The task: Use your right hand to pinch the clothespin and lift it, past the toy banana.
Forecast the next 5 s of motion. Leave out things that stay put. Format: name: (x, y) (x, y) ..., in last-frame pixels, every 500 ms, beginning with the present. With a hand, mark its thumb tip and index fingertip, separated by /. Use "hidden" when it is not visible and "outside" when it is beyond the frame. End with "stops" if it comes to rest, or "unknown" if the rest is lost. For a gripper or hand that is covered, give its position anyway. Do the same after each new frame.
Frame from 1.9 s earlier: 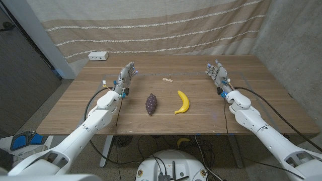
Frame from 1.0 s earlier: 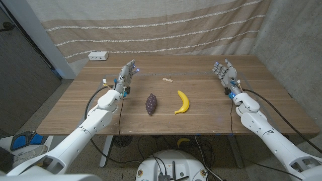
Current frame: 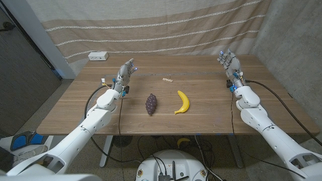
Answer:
right robot hand: (228, 49)/(221, 52) (223, 46)/(219, 47) (216, 48)/(216, 42) (211, 48)/(211, 40) (207, 45)/(207, 38) (201, 43)/(202, 38) (195, 43)/(196, 39) (191, 46)/(192, 41) (187, 48)/(188, 44) (183, 49)/(184, 47) (180, 53)/(181, 49)

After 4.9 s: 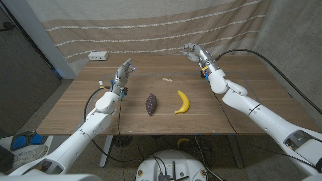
right robot hand: (181, 52)/(182, 48) (179, 55)/(179, 50) (175, 57)/(177, 52) (174, 60)/(175, 54) (173, 63)/(174, 57) (172, 66)/(173, 60) (171, 68)/(172, 63) (170, 70)/(171, 65) (169, 73)/(170, 68) (169, 75)/(170, 70) (169, 76)/(170, 71)

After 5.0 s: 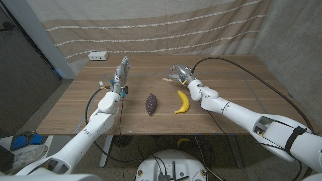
right robot hand: (169, 76)/(170, 71) (169, 77)/(169, 73) (168, 79)/(169, 74) (168, 80)/(169, 75) (168, 81)/(170, 77) (169, 81)/(170, 78) stops

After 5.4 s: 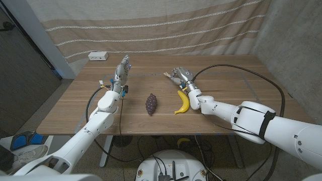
wooden clothespin: (168, 75) (169, 73) (171, 69) (172, 65) (172, 62) (174, 60) (176, 60) (178, 60) (181, 59) (183, 59) (186, 60)
right robot hand: (171, 78)/(172, 75) (172, 76)/(174, 73) (174, 72)/(176, 70) (175, 69)/(177, 66) (177, 66)/(179, 63) (179, 65)/(181, 62) (181, 65)/(183, 62) (183, 64)/(185, 61) (185, 64)/(187, 61) (188, 65)/(190, 62) (190, 66)/(193, 62)

